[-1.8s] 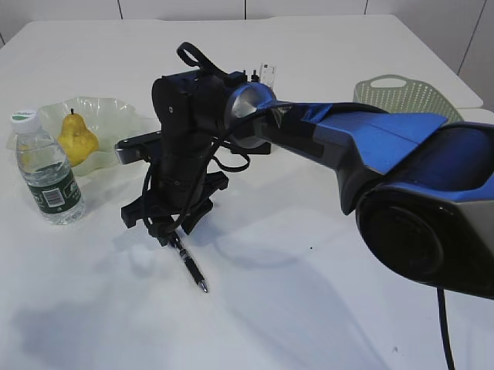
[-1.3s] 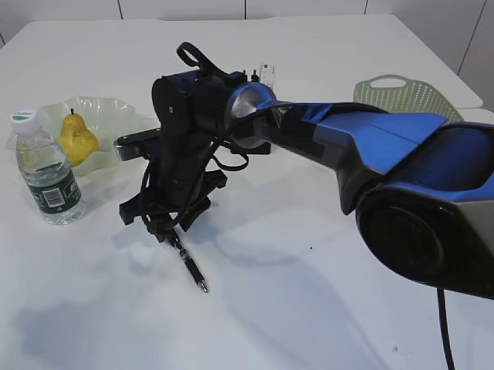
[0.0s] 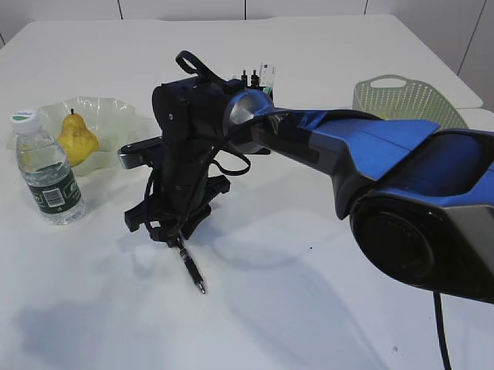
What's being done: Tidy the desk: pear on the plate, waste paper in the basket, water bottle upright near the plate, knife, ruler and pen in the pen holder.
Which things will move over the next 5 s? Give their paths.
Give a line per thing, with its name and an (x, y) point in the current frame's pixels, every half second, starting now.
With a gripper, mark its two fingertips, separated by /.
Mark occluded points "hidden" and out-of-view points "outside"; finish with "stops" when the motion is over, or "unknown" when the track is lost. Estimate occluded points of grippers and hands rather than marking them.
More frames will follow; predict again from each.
black pen: (180, 244) (180, 242) (174, 234) (168, 212) (169, 179) (179, 137) (175, 110) (157, 87) (142, 83) (133, 90) (132, 102)
robot's right gripper: (167, 243)/(182, 236) (172, 241)/(182, 236) (170, 236)/(178, 233) (159, 221)/(166, 218) (158, 174)/(166, 171) (173, 122)/(181, 118) (167, 101)/(176, 98) (143, 65)/(151, 62) (128, 62)/(137, 58) (122, 70)/(130, 66) (115, 73)/(123, 69)

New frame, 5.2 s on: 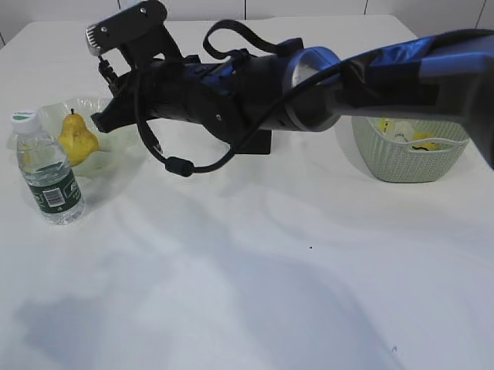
black pen: (132, 106) (156, 117) (198, 85) (229, 54) (245, 32) (251, 36) (261, 48) (257, 61) (253, 72) (248, 90) (245, 106)
robot's right gripper: (121, 89)/(129, 84) (149, 99)/(157, 94) (194, 72)/(202, 69) (228, 27)/(236, 25) (249, 8)/(257, 6) (245, 8)/(253, 7) (262, 32)/(270, 31) (256, 40)/(263, 39) (252, 57)/(259, 56) (253, 58)/(263, 58) (249, 68)/(263, 67)

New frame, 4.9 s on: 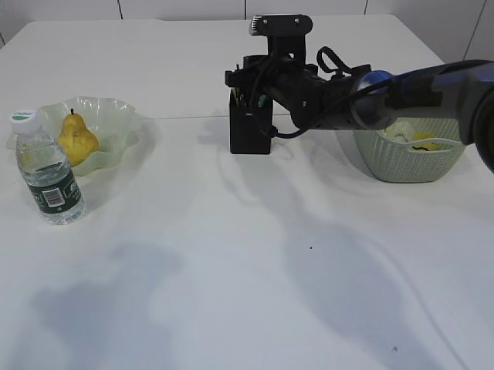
robot's right gripper: (249, 66)/(264, 65) (246, 45)/(262, 43) outside outside outside outside outside outside stops

